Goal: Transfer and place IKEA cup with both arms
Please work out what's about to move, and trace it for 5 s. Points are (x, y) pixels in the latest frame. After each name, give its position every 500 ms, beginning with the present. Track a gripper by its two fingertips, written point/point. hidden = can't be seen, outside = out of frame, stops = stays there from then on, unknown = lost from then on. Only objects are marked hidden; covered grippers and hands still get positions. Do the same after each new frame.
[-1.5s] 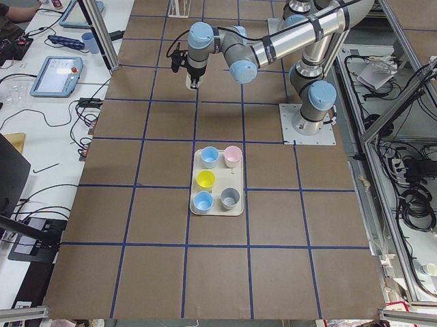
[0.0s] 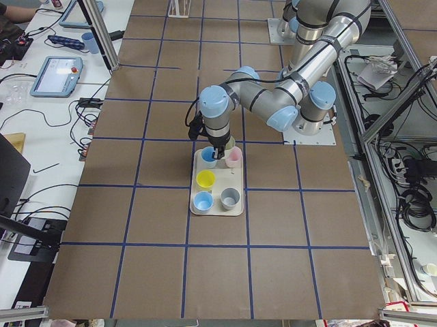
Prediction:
white IKEA cup: (226, 143) (227, 152) (228, 161) (229, 169) (229, 171) (229, 173) (229, 175) (230, 177) (229, 179) (226, 180) (225, 181)
robot's left gripper: (222, 155)/(222, 154) (224, 164)/(224, 164) (227, 173)/(227, 173) (227, 180)/(227, 179) (228, 181)/(229, 177) (225, 189)/(230, 169) (225, 189)/(230, 169) (226, 189)/(231, 169) (214, 161)/(220, 142) (204, 110)/(208, 94) (207, 72)/(208, 59)

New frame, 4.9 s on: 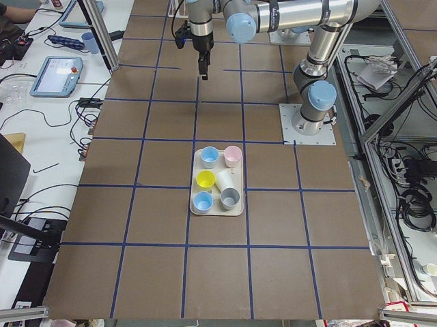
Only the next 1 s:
robot's left gripper: (206, 79)/(208, 65) (209, 57)/(211, 44) (208, 56)/(208, 42)

